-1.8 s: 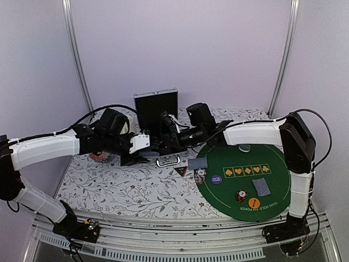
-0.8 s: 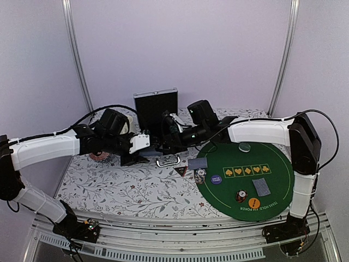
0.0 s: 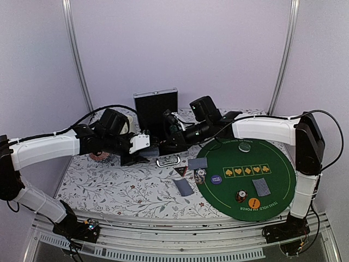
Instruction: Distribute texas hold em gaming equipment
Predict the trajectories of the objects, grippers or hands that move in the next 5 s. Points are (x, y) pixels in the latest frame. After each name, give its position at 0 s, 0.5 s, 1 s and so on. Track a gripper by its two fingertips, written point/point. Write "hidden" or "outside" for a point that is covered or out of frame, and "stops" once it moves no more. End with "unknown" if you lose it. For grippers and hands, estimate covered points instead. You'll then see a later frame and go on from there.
blue-backed playing card: (183, 187) (183, 188) (183, 188) (183, 188) (183, 188) (183, 188) (183, 188) (182, 187) (180, 182) (183, 166) (229, 166)
robot's right gripper: (163, 147)/(165, 147) (171, 154)/(176, 152) (176, 183)/(183, 180) (179, 195)/(196, 189) (174, 195)/(194, 187) (175, 195)/(192, 187) (176, 193)/(189, 187) (177, 192)/(188, 186) (173, 186)/(184, 181) (174, 170)/(186, 164) (221, 167)/(233, 164)

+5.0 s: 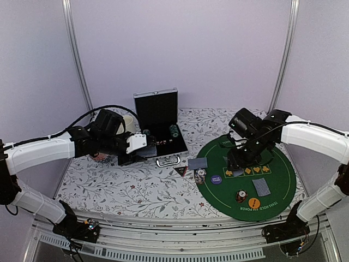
blue-backed playing card: (233, 166) (259, 179) (261, 183) (261, 186) stops
robot's right gripper: (228, 169)/(240, 166) (252, 183)/(263, 180) (255, 185)/(265, 183) (255, 189)/(265, 186) (255, 191)/(266, 188) (255, 190)/(265, 187) (252, 191)/(269, 185) (243, 167)/(265, 162) (171, 136)/(185, 134) (150, 149)/(160, 146) (147, 150)/(158, 148)

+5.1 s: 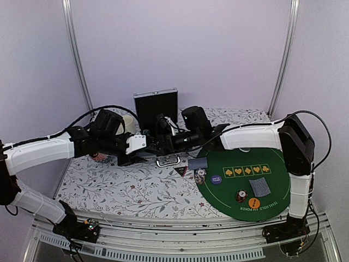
blue-backed playing card: (146, 151) (146, 152) (148, 152) (150, 150) (167, 141) (194, 138) (201, 153) (198, 158) (197, 161) stops
robot's right gripper: (148, 150)/(158, 148) (153, 150)/(164, 147) (156, 148)/(162, 146) (159, 146)/(160, 146) (173, 133)/(174, 133) (212, 129)/(212, 129) (206, 152)/(206, 152) (204, 156)/(204, 156) (203, 156)/(205, 157) (203, 152)/(210, 153) (200, 144)/(211, 142)

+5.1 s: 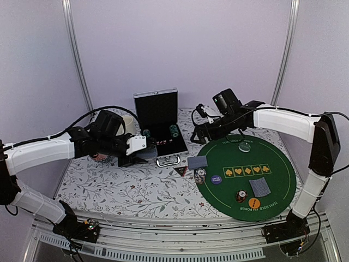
robot's right gripper: (191, 140)/(207, 136) (176, 136)/(190, 127) (175, 134)/(187, 129) (171, 139)/(182, 136) (163, 149)/(174, 146) (161, 149)/(173, 147) (153, 147)/(164, 144) (151, 150)/(164, 148) (151, 149)/(163, 147) (150, 147)/(163, 145) (151, 149)/(165, 146)

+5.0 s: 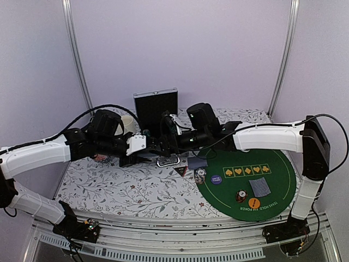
ace of diamonds card: (150, 151) (151, 151) (152, 151) (155, 150) (163, 146) (203, 120) (223, 142) (221, 161) (223, 169) (226, 170) (227, 170)
robot's right gripper: (151, 149)/(165, 146) (155, 149)/(169, 145) (156, 150)/(167, 146) (160, 148)/(163, 147) (167, 147)/(168, 147) (207, 120)/(207, 120) (234, 146)/(234, 146) (226, 156)/(227, 156) (222, 172)/(223, 172) (223, 176)/(224, 175) (226, 175)/(226, 175)

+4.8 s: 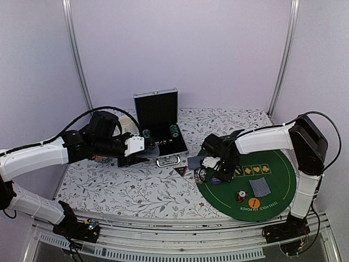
blue-backed playing card: (148, 151) (148, 151) (148, 151) (148, 151) (148, 151) (148, 151) (149, 151) (153, 150) (157, 150) (193, 131) (244, 139)
robot's right gripper: (226, 176)/(226, 175) (227, 176)/(227, 174) (223, 181)/(227, 171) (184, 140)/(197, 132) (155, 149)/(165, 144) (148, 148)/(159, 143) (154, 148)/(166, 142) (158, 149)/(162, 146) (165, 147)/(165, 147) (203, 125)/(203, 124) (258, 144)/(258, 144)

